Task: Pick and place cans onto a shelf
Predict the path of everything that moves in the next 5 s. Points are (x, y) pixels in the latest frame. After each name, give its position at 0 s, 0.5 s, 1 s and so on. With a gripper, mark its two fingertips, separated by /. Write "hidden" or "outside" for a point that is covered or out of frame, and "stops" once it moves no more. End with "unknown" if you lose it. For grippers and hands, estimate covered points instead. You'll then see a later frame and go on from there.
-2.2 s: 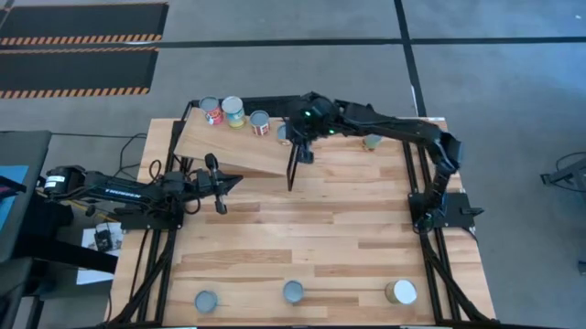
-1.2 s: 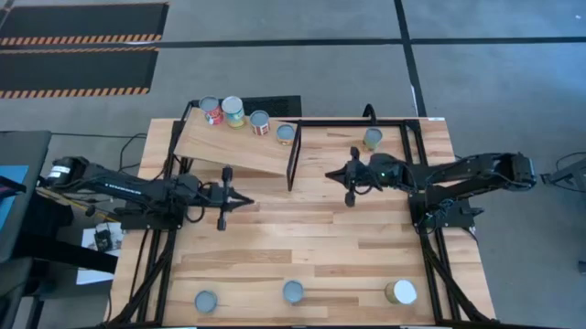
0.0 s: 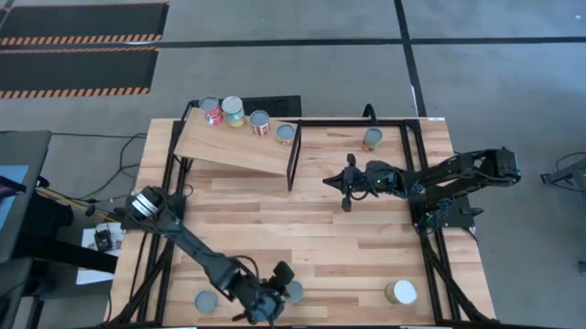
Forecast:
can with orange and green label: (293, 292) (293, 288) (273, 226) (253, 156) (254, 142) stops
robot's left gripper: (290, 295)/(286, 300) (288, 291)/(286, 293) (276, 233)/(276, 233) (258, 151)/(258, 151) (258, 146)/(258, 146) (260, 144)/(260, 144) (260, 142)/(261, 145) (257, 145)/(258, 149) (247, 242)/(247, 242) (225, 295)/(224, 299) (209, 304)/(212, 313)

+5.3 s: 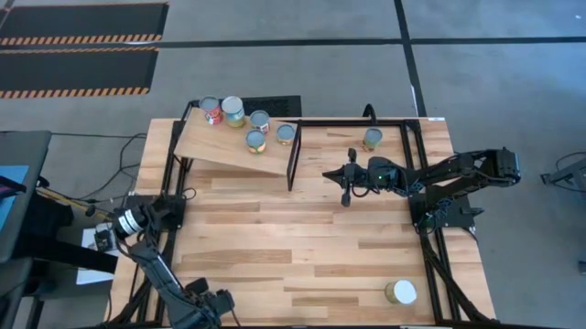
short can with blue label: (206, 302) (215, 286) (262, 255) (295, 227) (303, 219) stops
robot's left gripper: (211, 309)/(213, 317) (214, 293)/(214, 294) (258, 261)/(258, 261) (298, 235)/(298, 235) (305, 228)/(305, 228) (304, 229)/(304, 229) (303, 226)/(303, 226) (301, 223)/(301, 226) (294, 228)/(294, 228) (266, 214)/(266, 215) (257, 206)/(257, 206)
robot's right gripper: (322, 174)/(322, 173) (322, 174)/(322, 173) (322, 173)/(322, 173) (322, 174)/(322, 173) (322, 174)/(322, 173) (322, 174)/(322, 173) (322, 174)/(322, 173) (322, 174)/(322, 173) (322, 179)/(322, 178) (315, 196)/(315, 196) (312, 216)/(311, 208)

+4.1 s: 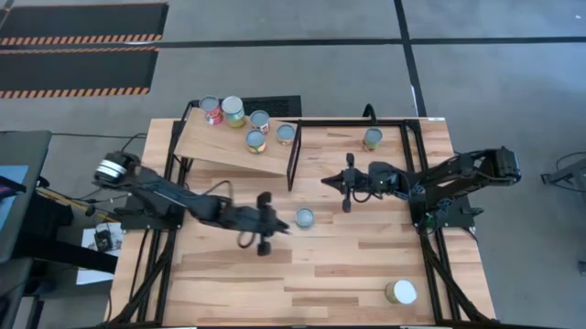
short can with blue label: (304, 218) (304, 218) (304, 218) (304, 218) (301, 220) (292, 221) (287, 195) (282, 169) (278, 150) stops
robot's left gripper: (289, 226)/(289, 227) (263, 213)/(263, 213) (257, 205)/(257, 206) stops
robot's right gripper: (321, 181)/(321, 180) (315, 200)/(315, 199) (310, 219)/(309, 209) (305, 227)/(304, 217) (305, 227)/(304, 222) (288, 232)/(288, 231) (271, 174)/(271, 173) (276, 157)/(275, 156) (277, 156)/(277, 155) (276, 159)/(276, 156) (275, 161)/(275, 154)

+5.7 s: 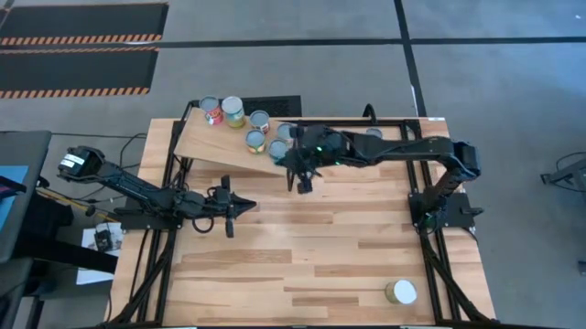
can with green and red label: (372, 139) (372, 139) (372, 139) (372, 139) (372, 139) (370, 140) (342, 164) (313, 189) (290, 210) stops
robot's left gripper: (256, 204)/(256, 204) (256, 204)/(257, 204) (254, 192)/(254, 192) (249, 179)/(249, 179) (248, 173)/(248, 173) (247, 171)/(248, 172) (248, 173)/(249, 174) (254, 184)/(254, 184) (260, 194)/(260, 194) (261, 197)/(261, 198) (278, 205)/(278, 205)
robot's right gripper: (276, 162)/(276, 162) (305, 184)/(305, 184) (339, 161)/(339, 160) (366, 145)/(371, 139) (368, 144)/(374, 137) (366, 143)/(367, 141) (336, 173)/(336, 172) (309, 208)/(309, 206) (293, 218)/(291, 215) (301, 212)/(298, 208) (317, 185)/(317, 185)

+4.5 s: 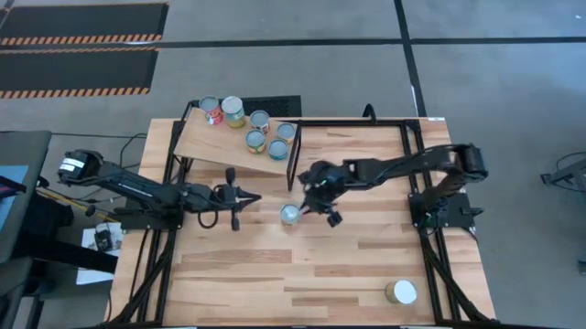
robot's left gripper: (261, 197)/(261, 198) (278, 205)/(278, 205) (289, 210)/(289, 214) (287, 206)/(287, 214) (288, 214)/(286, 222) (287, 216)/(285, 224) (288, 216)/(288, 217) (273, 218)/(273, 218) (236, 213)/(236, 213) (219, 197)/(219, 197) (220, 200)/(223, 203)
robot's right gripper: (301, 212)/(298, 208) (317, 185)/(317, 185) (325, 170)/(325, 169) stops

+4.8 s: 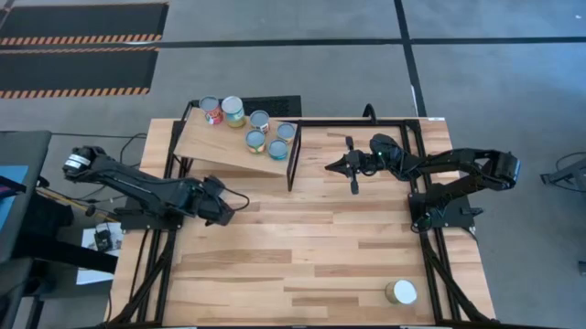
can with green and red label: hidden hidden hidden hidden hidden hidden (223, 194) (213, 159) (208, 143) (206, 133) (206, 133)
robot's left gripper: (219, 199)/(221, 201) (220, 198)/(223, 202) (216, 206)/(216, 208) (214, 200)/(216, 207) (215, 200)/(216, 207) (216, 207)/(217, 208) (234, 199)/(234, 199) (209, 153)/(209, 153) (206, 139)/(206, 139) (208, 126)/(208, 126) (209, 127)/(209, 127)

